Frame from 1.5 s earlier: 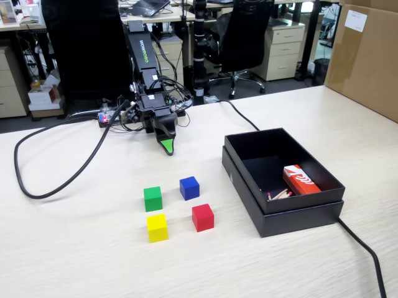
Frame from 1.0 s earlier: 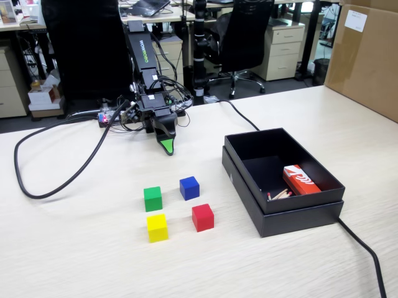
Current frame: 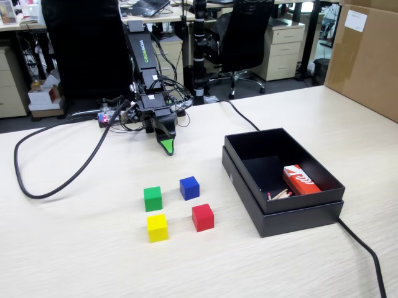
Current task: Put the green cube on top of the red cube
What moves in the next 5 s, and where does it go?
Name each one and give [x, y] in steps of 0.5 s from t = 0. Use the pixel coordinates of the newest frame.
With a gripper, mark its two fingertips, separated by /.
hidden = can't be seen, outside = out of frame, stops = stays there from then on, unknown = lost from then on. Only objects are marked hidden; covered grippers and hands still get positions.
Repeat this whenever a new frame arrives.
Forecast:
black robot gripper: [172, 138]/[170, 154] [172, 138]/[170, 154] [172, 138]/[170, 154] [172, 138]/[170, 154] [172, 138]/[170, 154] [172, 138]/[170, 154] [163, 147]/[161, 156] [156, 160]/[154, 162] [154, 178]/[153, 174] [151, 196]/[151, 187] [150, 204]/[151, 192]

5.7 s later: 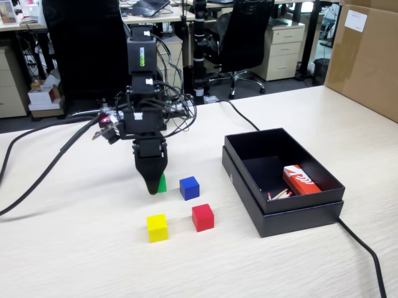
green cube: [157, 181] [210, 171] [200, 194] [201, 197] [206, 206] stops
black robot gripper: [153, 194]/[153, 184] [210, 183]/[203, 179] [198, 207]/[195, 202] [199, 210]/[196, 205] [206, 209]/[196, 206] [192, 176]/[184, 180] [178, 144]/[173, 154] [173, 138]/[170, 151] [170, 138]/[169, 153] stops

